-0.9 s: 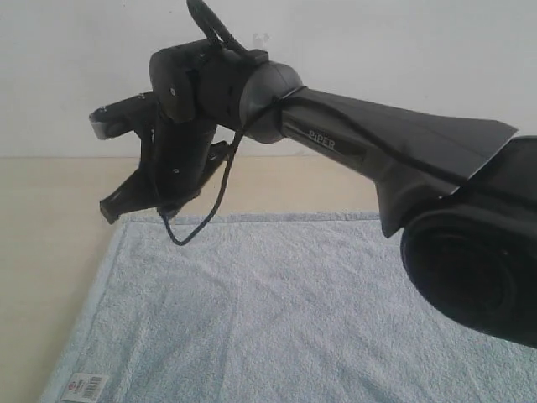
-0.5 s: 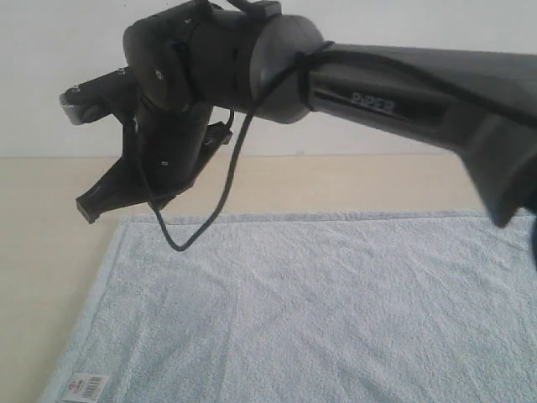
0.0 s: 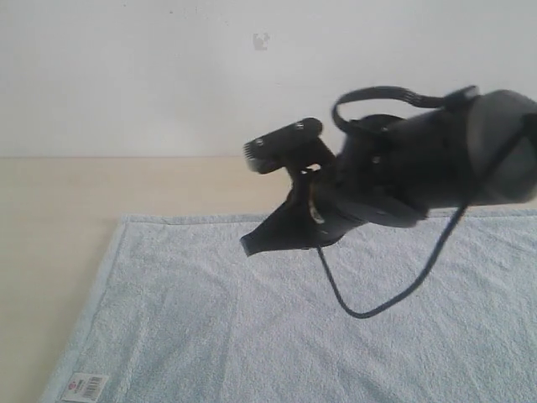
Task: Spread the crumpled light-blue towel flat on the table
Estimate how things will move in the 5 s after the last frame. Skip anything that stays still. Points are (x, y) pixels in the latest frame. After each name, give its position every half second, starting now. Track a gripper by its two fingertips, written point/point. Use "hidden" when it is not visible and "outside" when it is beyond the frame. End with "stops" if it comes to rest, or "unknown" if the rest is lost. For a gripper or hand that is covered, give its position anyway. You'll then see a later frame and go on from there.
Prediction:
light-blue towel: (314, 313) (314, 313) (314, 313) (314, 313) (314, 313) (309, 312) (303, 309) (297, 306) (289, 297) stops
robot's right gripper: (291, 230)/(292, 230) (167, 217)/(167, 217) (125, 228)/(125, 228) (186, 270)/(186, 270) (145, 250)/(145, 250) (148, 268)/(148, 268) (126, 254)/(126, 254) (172, 266)/(172, 266) (149, 240)/(149, 239) (186, 248)/(186, 248) (297, 235)/(297, 235)

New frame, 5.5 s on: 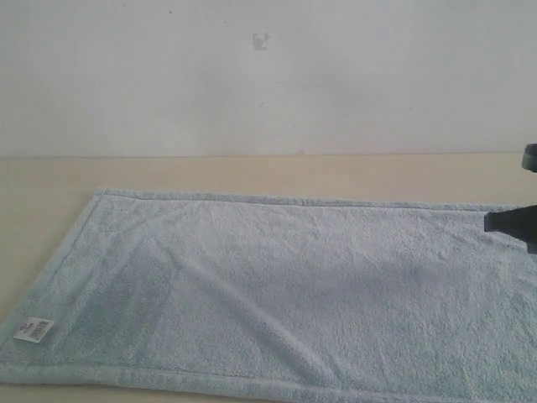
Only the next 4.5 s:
robot's right gripper: (530, 246)/(530, 246) (532, 256)/(532, 256) (523, 237)/(523, 237) (473, 229)/(473, 229) outside outside outside stops

